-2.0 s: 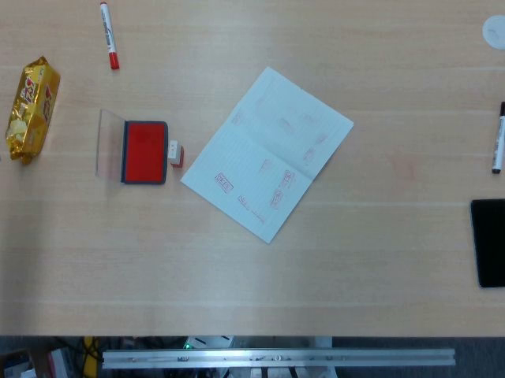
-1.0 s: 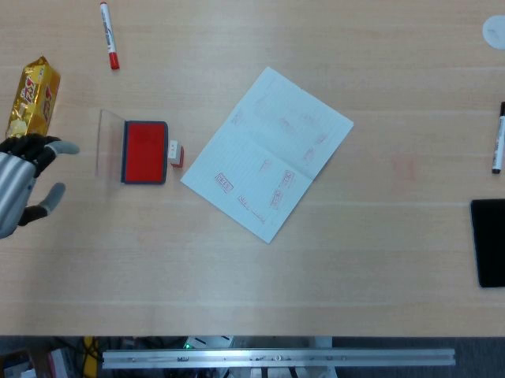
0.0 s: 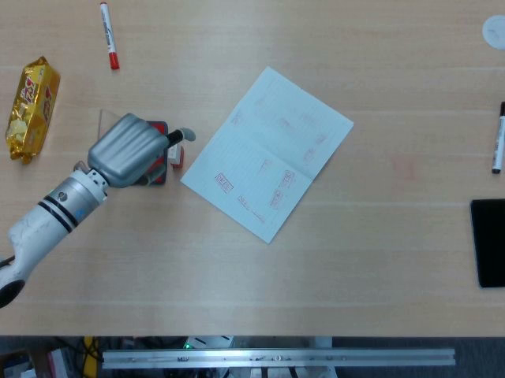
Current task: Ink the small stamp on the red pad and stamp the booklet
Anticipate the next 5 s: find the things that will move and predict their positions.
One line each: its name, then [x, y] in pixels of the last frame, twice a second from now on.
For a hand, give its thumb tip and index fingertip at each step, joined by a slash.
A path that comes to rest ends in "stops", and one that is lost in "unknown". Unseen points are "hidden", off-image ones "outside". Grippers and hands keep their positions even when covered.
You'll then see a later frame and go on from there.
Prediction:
five-fingered robot hand: [163, 167]/[193, 138] [177, 161]/[205, 140] [172, 161]/[195, 147] [174, 159]/[195, 142] [174, 154]/[192, 138] [172, 153]/[185, 138] [171, 156]/[183, 140] [171, 157]/[182, 142] [166, 156]/[179, 141] [151, 152]/[173, 136] [134, 151]/[166, 128]

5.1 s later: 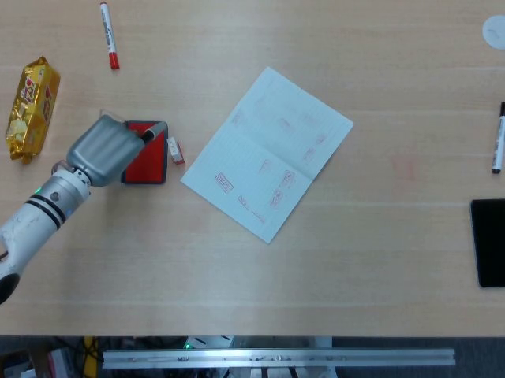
red ink pad with clear lid: [136, 150] [135, 151] [128, 152] [123, 151] stops
five-fingered robot hand: [131, 151]/[165, 126] [124, 151]/[155, 121] [110, 148]/[137, 120] [110, 139]/[137, 109] [147, 147]/[179, 120] [170, 154]/[204, 127] [166, 156]/[190, 140] [160, 152]/[178, 137] [161, 156]/[176, 143] [163, 160]/[177, 148] [165, 162]/[178, 150]

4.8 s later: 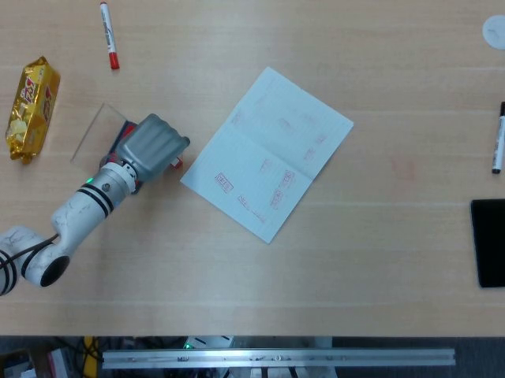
small white and red stamp: [171, 157] [171, 157] [171, 157] [171, 157] [170, 157] [164, 154] [140, 144] [137, 146] [138, 146] [140, 146] [152, 142]
five-fingered robot hand: [165, 162]/[178, 150] [165, 161]/[178, 150] [165, 161]/[178, 150] [165, 161]/[177, 151] [165, 161]/[177, 150] [159, 158]/[171, 148] [135, 148]/[148, 137] [132, 150]/[144, 139] [133, 150]/[145, 140] [134, 150]/[147, 140] [146, 146]/[160, 133]

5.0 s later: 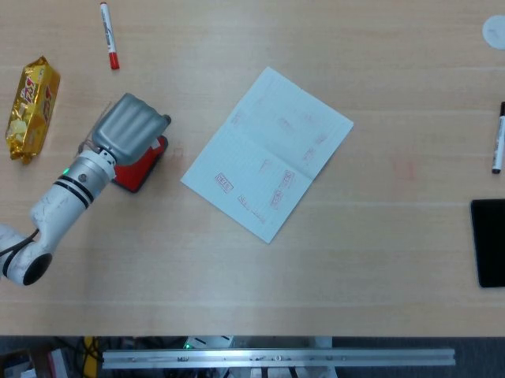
small white and red stamp: [152, 142] [201, 160] [217, 163] [213, 162] [215, 163] [215, 163] [208, 159] [199, 170] [197, 177] stops
five-fingered robot hand: [146, 146]/[160, 133] [195, 164]/[211, 153] [212, 166]/[229, 156] [208, 165]/[225, 156] [210, 167]/[226, 158] [210, 167]/[226, 158] [203, 163]/[220, 153] [194, 174]/[211, 164] [191, 181]/[208, 172] stops

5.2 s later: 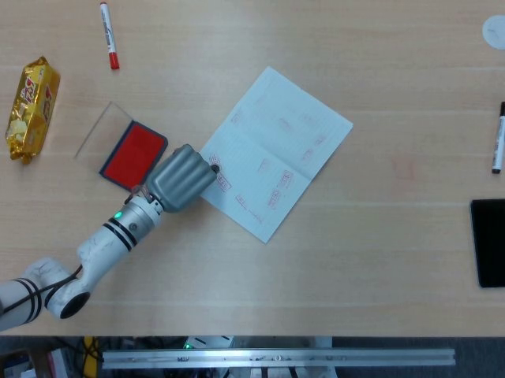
small white and red stamp: [196, 176] [200, 169] [215, 193] [213, 194] [213, 195] [215, 195] [218, 194] [215, 193] [192, 188] [171, 198] [166, 198]
five-fingered robot hand: [191, 180]/[208, 172] [194, 173]/[212, 163] [209, 197]/[226, 189] [207, 199]/[224, 192] [208, 199]/[224, 193] [210, 199]/[226, 193] [212, 198]/[229, 191] [210, 198]/[226, 191] [187, 192]/[203, 183] [165, 202]/[181, 194] [160, 202]/[175, 194]

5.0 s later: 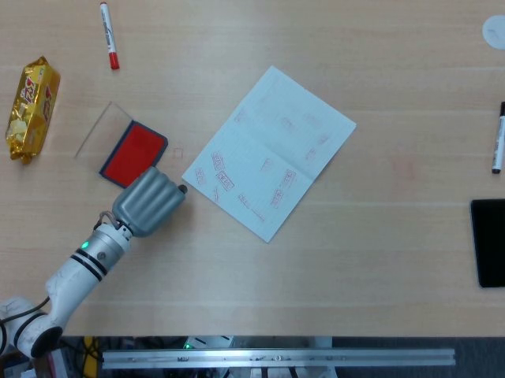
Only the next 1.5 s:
five-fingered robot hand: [160, 202]/[175, 194] [163, 202]/[178, 195] [152, 195]/[175, 172] [102, 167]/[118, 137]

